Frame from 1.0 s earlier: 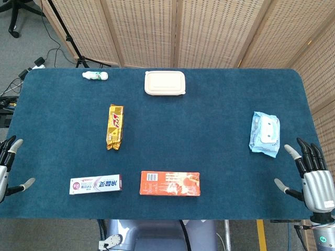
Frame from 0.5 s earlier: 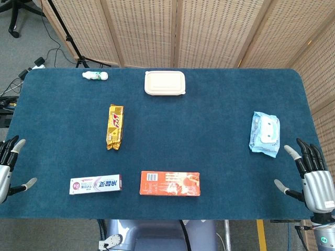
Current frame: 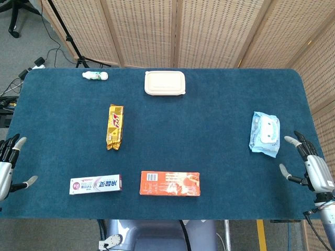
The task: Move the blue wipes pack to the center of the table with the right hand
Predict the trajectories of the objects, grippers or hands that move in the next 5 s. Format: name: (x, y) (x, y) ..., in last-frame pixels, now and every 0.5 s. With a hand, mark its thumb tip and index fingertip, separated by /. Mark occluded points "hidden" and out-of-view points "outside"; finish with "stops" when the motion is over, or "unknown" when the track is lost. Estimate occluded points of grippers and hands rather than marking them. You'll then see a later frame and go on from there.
blue wipes pack: (265, 134) (265, 134) (265, 134) (263, 135) (251, 137) (228, 142) (204, 146) (182, 149) (172, 153) stops
right robot hand: (281, 165)/(285, 138) (302, 145)/(301, 120) (300, 129)/(301, 111) (284, 135)/(286, 120) (262, 135)/(259, 121) (238, 138)/(234, 124) (212, 138)/(207, 125) (190, 140)/(184, 127) (178, 142)/(172, 127) (183, 141)/(177, 118) (201, 147)/(198, 108)

